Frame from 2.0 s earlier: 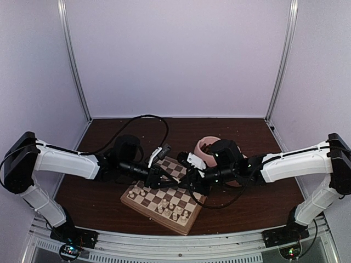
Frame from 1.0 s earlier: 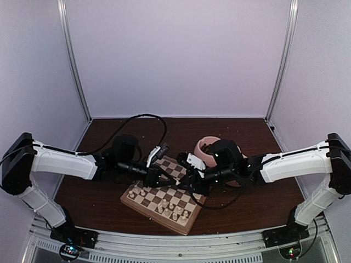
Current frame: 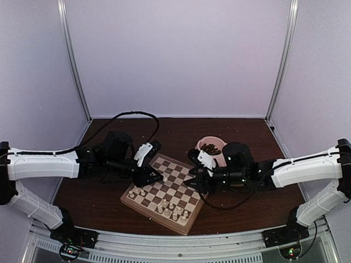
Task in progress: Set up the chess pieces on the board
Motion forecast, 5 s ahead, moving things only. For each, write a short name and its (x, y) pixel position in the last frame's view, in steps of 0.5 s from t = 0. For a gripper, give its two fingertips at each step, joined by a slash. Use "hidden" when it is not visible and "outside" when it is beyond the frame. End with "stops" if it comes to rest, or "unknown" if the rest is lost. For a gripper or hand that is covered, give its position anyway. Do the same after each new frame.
white chess knight: (165, 179) (143, 186) (143, 198) (141, 196) (139, 195) hidden hidden hidden (138, 197) stops
robot's left gripper: (160, 176)/(162, 178) (140, 183)/(142, 185) (140, 195)/(143, 197) (137, 191)/(140, 194) (136, 191)/(139, 194) (137, 194)/(140, 197) (137, 195)/(139, 198) (136, 194)/(140, 198) (134, 186)/(141, 193) (133, 152)/(146, 160) (124, 154)/(138, 163)
robot's right gripper: (185, 183)/(190, 173) (187, 178)/(193, 168) (188, 177)/(194, 167) (188, 177)/(194, 167) (188, 177)/(194, 167) (188, 177)/(194, 167) (188, 177)/(194, 167) (188, 177)/(194, 167) (192, 172)/(200, 163) (221, 157)/(231, 155) (231, 157)/(240, 157)

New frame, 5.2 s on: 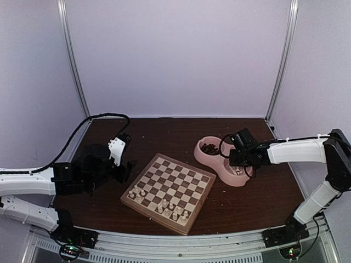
robot's left gripper: (122, 153)/(136, 161) (121, 152)/(136, 161) (118, 149)/(133, 158) (105, 142)/(122, 149) (107, 146)/(124, 154) (115, 150)/(131, 160) stops
robot's right gripper: (232, 158)/(241, 158) (232, 159)/(241, 160) (235, 155)/(245, 156) (237, 149)/(249, 149) (235, 146)/(247, 146) (231, 153)/(243, 154) (229, 156)/(240, 157) (233, 160)/(243, 161) (228, 164)/(237, 165) (230, 164)/(234, 165) (232, 157)/(236, 158)

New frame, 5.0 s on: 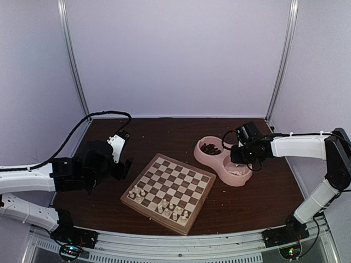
robot's left gripper: (117, 150)/(133, 159) (122, 152)/(137, 162) (128, 155)/(142, 166) (132, 159)/(145, 170) (134, 161)/(147, 173) (138, 164)/(150, 175) (137, 162)/(149, 174) (137, 162)/(149, 174) (137, 163)/(150, 174) (140, 166)/(153, 177) (153, 168)/(163, 176)
robot's right gripper: (232, 158)/(236, 158) (231, 159)/(235, 160) (231, 157)/(235, 157) (228, 153)/(232, 153) (202, 162)/(205, 160) (179, 181)/(182, 178) (180, 185)/(185, 181) (183, 183)/(188, 179) (186, 183)/(188, 181) (187, 181)/(189, 179) (181, 183)/(182, 181)

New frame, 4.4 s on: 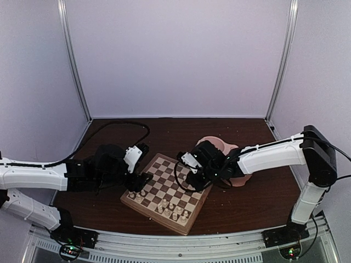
tall white chess piece: hidden hidden (175, 187) (173, 186) (171, 185) (169, 184) (168, 184) (164, 176) (153, 179) (149, 190) (149, 198)
robot's left gripper: (139, 166)/(152, 177) (152, 170)/(162, 179) (163, 180)/(169, 182) (170, 184)/(174, 184) (173, 186)/(175, 184) (175, 185)/(176, 185) (174, 185)/(174, 185) (160, 172)/(161, 173) (148, 176)/(150, 177) (145, 186)/(147, 188) (146, 192)/(148, 195)
robot's right gripper: (187, 182)/(189, 180) (182, 183)/(183, 181) (178, 186)/(179, 184) (175, 191)/(176, 188) (175, 189)/(177, 186) (176, 188)/(177, 185) (175, 188)/(178, 183) (180, 183)/(188, 172) (195, 166)/(206, 157) (214, 152)/(227, 146) (231, 145)/(244, 142)

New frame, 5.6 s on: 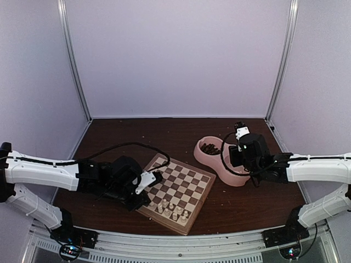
robot's left gripper: (148, 199)/(149, 201) (148, 201)/(150, 203) (149, 201)/(151, 204) (149, 199)/(152, 205) (144, 189)/(151, 202) (129, 160)/(148, 173) (118, 160)/(139, 171) (123, 162)/(142, 173) (123, 161)/(142, 172) (123, 160)/(142, 172) (121, 158)/(140, 169)
robot's right gripper: (230, 147)/(243, 145) (230, 148)/(242, 145) (230, 148)/(242, 145) (229, 148)/(241, 145) (231, 149)/(241, 147) (228, 161)/(238, 161) (226, 165)/(237, 164) (230, 164)/(233, 164) (235, 158)/(237, 158) (229, 164)/(242, 165) (231, 171)/(247, 170)

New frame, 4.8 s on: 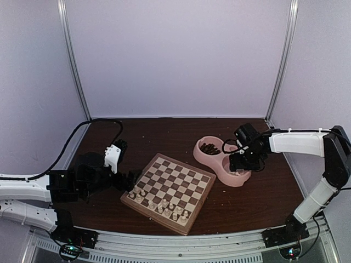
robot's left gripper: (122, 159)/(141, 171) (121, 158)/(140, 169) (121, 158)/(140, 170) (121, 158)/(140, 170) (121, 158)/(140, 170) (121, 159)/(140, 171) (121, 159)/(140, 171) (129, 163)/(147, 177) (177, 155)/(193, 163) (197, 159)/(209, 159) (205, 157)/(216, 154)
robot's right gripper: (231, 169)/(247, 168) (230, 176)/(242, 174) (234, 171)/(236, 171) (232, 169)/(243, 168) (233, 177)/(240, 176) (234, 172)/(237, 171) (235, 168)/(238, 168) (235, 173)/(238, 172) (230, 172)/(233, 171) (229, 172)/(231, 172) (226, 172)/(229, 171)

